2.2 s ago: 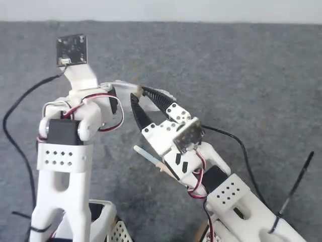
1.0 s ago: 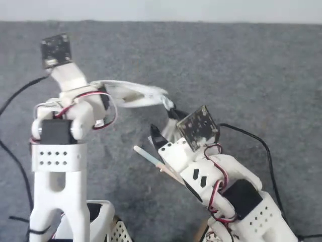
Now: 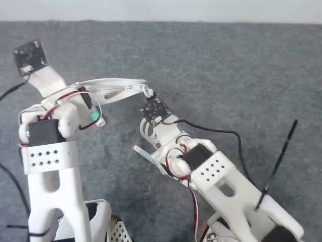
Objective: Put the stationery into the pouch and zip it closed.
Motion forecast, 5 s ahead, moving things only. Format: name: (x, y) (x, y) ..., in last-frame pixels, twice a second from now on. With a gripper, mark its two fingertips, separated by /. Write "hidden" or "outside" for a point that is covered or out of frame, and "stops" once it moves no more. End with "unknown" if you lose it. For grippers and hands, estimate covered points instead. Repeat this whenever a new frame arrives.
white zipper pouch: (109, 92) (96, 89) (95, 89) (96, 88) (96, 89) (99, 91) (107, 91) (111, 92) stops
beige pen: (113, 94) (100, 90) (99, 90) (99, 91) (99, 92) (103, 93) (111, 93) (116, 94) hidden hidden hidden
white eraser in sleeve: hidden hidden hidden (151, 149) (157, 144) (158, 138) (153, 130) (143, 119) (129, 104) (114, 90) (112, 86)
left gripper: (79, 101)/(83, 99) (68, 101)/(71, 98) (68, 101)/(71, 98) (69, 102)/(72, 99) (69, 102)/(72, 99) (71, 101)/(75, 99) (78, 100)/(82, 98) (82, 100)/(86, 98) stops
right gripper: (152, 148)/(172, 132) (150, 152)/(167, 136) (148, 152)/(162, 138) (147, 148)/(153, 143) (151, 144)/(158, 139) (151, 138)/(159, 132) (144, 129)/(154, 122) (134, 117)/(145, 109) (119, 103)/(130, 95) (104, 88)/(115, 80) (100, 83)/(110, 75)

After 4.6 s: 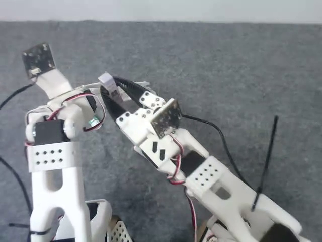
white zipper pouch: (113, 94) (113, 92) (113, 93) (114, 94) (114, 94) (114, 94) (111, 94) (106, 94) (103, 94) stops
beige pen: hidden hidden hidden (109, 99) (110, 99) (110, 98) (108, 97) (103, 96) (101, 95) stops
white eraser in sleeve: (111, 87) (112, 86) (112, 89) (111, 93) (109, 94) (108, 94) hidden hidden hidden hidden hidden
left gripper: (84, 101)/(88, 99) (84, 101)/(88, 99) (84, 101)/(88, 99) (84, 101)/(88, 99) (84, 101)/(88, 99) (84, 101)/(88, 99) (81, 102)/(85, 100) (77, 102)/(81, 100) (74, 103)/(78, 100) stops
right gripper: (101, 85)/(112, 77) (100, 83)/(109, 74) (103, 86)/(115, 74) (110, 93)/(127, 74) (117, 110)/(135, 90) (125, 130)/(143, 110) (131, 143)/(148, 124) (135, 152)/(151, 134) (140, 159)/(153, 144) (143, 160)/(151, 152) (141, 157)/(146, 152)

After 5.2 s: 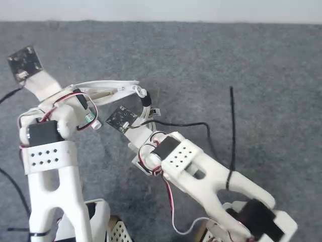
pastel blue and peach pen: (157, 167) (152, 161) (147, 155) (142, 146) (137, 137) (131, 128) (130, 113) (105, 96) (104, 95) (106, 83) (104, 78)
right gripper: (139, 156)/(144, 151) (135, 151)/(141, 145) (130, 145)/(137, 139) (125, 136)/(133, 129) (119, 126)/(127, 119) (114, 117)/(124, 110) (117, 107)/(128, 99) (91, 90)/(104, 80) (89, 89)/(102, 79) (94, 76)/(108, 68) (91, 70)/(101, 63)

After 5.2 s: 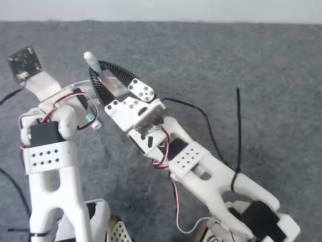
pastel blue and peach pen: (103, 76) (107, 85) (111, 94) (107, 97) (106, 98) (106, 98) (105, 98) (105, 99) (104, 98) (105, 95) (104, 94)
right gripper: (90, 67)/(99, 61) (94, 77)/(105, 64) (98, 88)/(112, 68) (101, 101)/(115, 81) (103, 102)/(115, 85) (104, 102)/(114, 89) (104, 103)/(112, 93) (103, 103)/(110, 96) (103, 102)/(109, 95) (106, 102)/(116, 89) (118, 120)/(134, 99)

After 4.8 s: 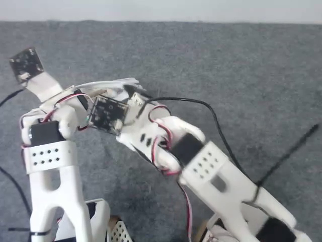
blue pen: hidden hidden hidden hidden (197, 181) (196, 181) (193, 180) (184, 176) (171, 160) (150, 124) (128, 89)
right gripper: (107, 107)/(124, 85) (134, 141)/(150, 120) (156, 152)/(175, 134) (167, 157)/(184, 142) (174, 165)/(188, 152) (177, 166)/(183, 160) (174, 164)/(179, 159) (165, 158)/(171, 153) (155, 139)/(164, 133) (140, 103)/(150, 98) (122, 73)/(138, 68)

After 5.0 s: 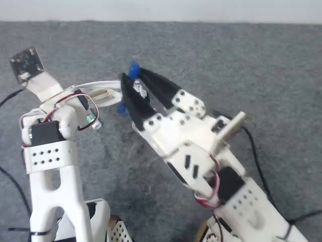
white zipper pouch: (105, 94) (105, 94) (104, 93) (104, 93) (105, 94) (101, 91) (75, 81) (27, 68) (25, 73) (26, 76) (26, 76)
pastel blue and peach pen: (103, 95) (102, 96) (102, 95) (103, 95) (105, 95) (102, 91) (76, 82) (26, 70) (24, 74) (25, 77) (25, 77)
blue pen: (128, 89) (107, 77) (107, 82) (107, 88) (106, 95) (102, 96) (75, 86) (23, 74) (21, 79) (22, 82) (22, 82)
left gripper: (76, 103)/(80, 101) (76, 103)/(80, 101) (76, 104)/(80, 101) (76, 104)/(80, 101) (76, 104)/(80, 101) (72, 100)/(75, 98) (47, 92)/(50, 90) (2, 88)/(5, 85) (1, 91)/(3, 88) stops
right gripper: (122, 73)/(138, 68) (100, 59)/(112, 55) (99, 69)/(110, 65) (99, 78)/(117, 68) (100, 87)/(125, 70) (99, 103)/(128, 80) (95, 120)/(123, 97) (93, 127)/(115, 108) (88, 127)/(107, 108) (87, 129)/(104, 110) (89, 128)/(102, 112)

